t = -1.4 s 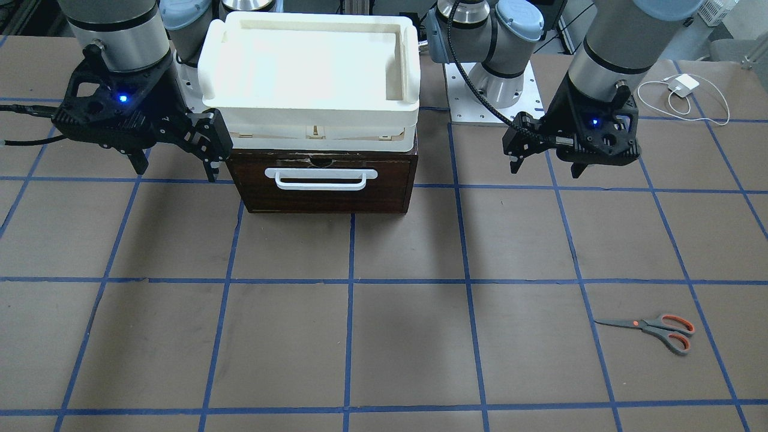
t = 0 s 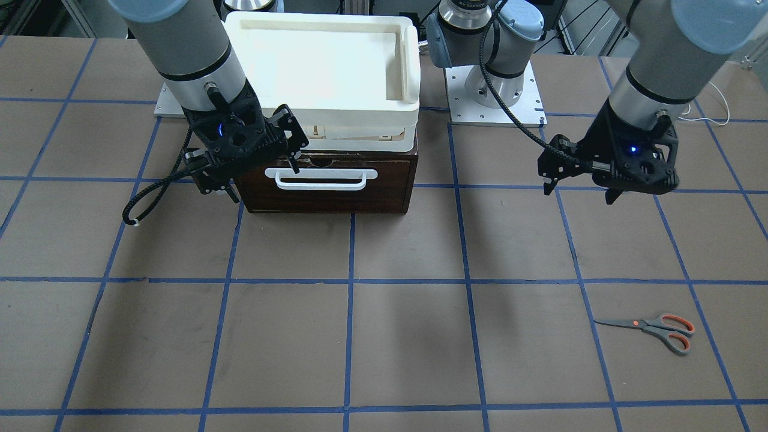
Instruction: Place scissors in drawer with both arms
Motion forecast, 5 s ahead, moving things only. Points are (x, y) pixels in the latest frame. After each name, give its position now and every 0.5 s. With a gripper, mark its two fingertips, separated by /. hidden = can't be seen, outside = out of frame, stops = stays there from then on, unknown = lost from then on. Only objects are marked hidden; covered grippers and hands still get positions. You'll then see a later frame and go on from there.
robot's left gripper: (602, 200)/(546, 191) (656, 229)/(603, 206) (668, 259)/(625, 224) (674, 293)/(644, 251) (669, 319)/(650, 276) (666, 337)/(655, 294) (654, 350)/(645, 308) (651, 352)/(643, 310) (649, 348)/(643, 314) (648, 338)/(646, 324) (647, 336)/(645, 321)
robot's right gripper: (294, 172)/(239, 198) (300, 163)/(256, 198) (299, 177)/(272, 222) (294, 173)/(276, 219) (304, 184)/(298, 232) (315, 186)/(313, 233) (318, 188)/(319, 235) (318, 182)/(322, 229) stops

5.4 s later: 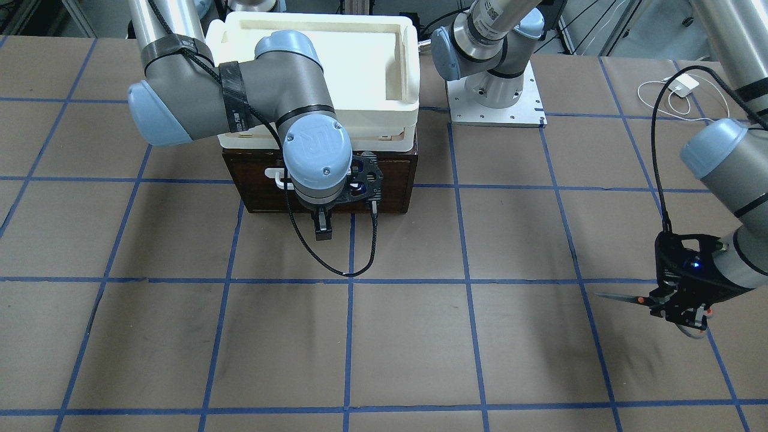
scissors with orange-grey handles: (665, 307) (665, 299) (666, 291) (666, 287) (665, 287) (665, 287) (664, 287) (663, 287) (660, 287) (654, 288) (647, 289)
wooden drawer with white handle: (322, 158) (322, 160) (323, 162) (323, 167) (323, 174) (322, 183) (321, 197) (319, 211) (318, 217) stops
robot's left gripper: (650, 314)/(649, 299) (653, 295)/(653, 279) (653, 293)/(652, 277) (652, 293)/(652, 277) (652, 293)/(651, 277) (652, 293)/(651, 277) (652, 293)/(651, 277) (650, 293)/(650, 278) (649, 294)/(649, 278) (645, 294)/(645, 278) (634, 295)/(635, 279)
robot's right gripper: (317, 178)/(321, 223) (319, 184)/(323, 228) (322, 189)/(326, 234) (326, 204)/(331, 248) (330, 223)/(337, 267) (330, 235)/(337, 279) (328, 254)/(334, 300) (319, 276)/(324, 325) (321, 289)/(327, 338) (322, 286)/(327, 335) (318, 256)/(319, 308)

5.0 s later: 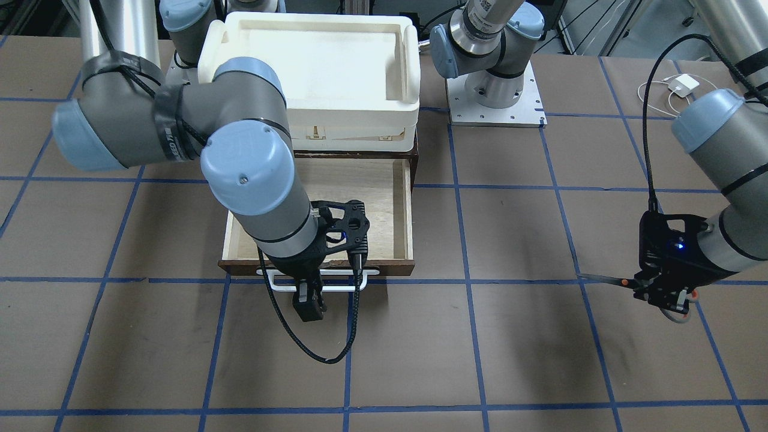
scissors with orange-grey handles: (649, 289) (591, 281) (533, 273) (473, 257) (413, 232) (378, 217) (364, 209) (359, 212) (359, 222) stops
robot's left gripper: (635, 295)/(635, 279) (600, 295)/(600, 278) (530, 285)/(530, 268) (451, 259)/(452, 242) (392, 234)/(394, 218) (362, 218)/(365, 202) (355, 211)/(358, 196) (348, 209)/(350, 193) (356, 215)/(350, 176) (425, 217)/(384, 181) (514, 201)/(454, 188)
robot's right gripper: (319, 257)/(320, 309) (281, 223)/(275, 278) (230, 149)/(212, 205) (201, 105)/(167, 157) (206, 100)/(156, 144) (207, 102)/(142, 130) (208, 121)/(138, 132) (199, 135)/(128, 139) (191, 133)/(118, 135) (194, 129)/(122, 131) (192, 125)/(122, 120)

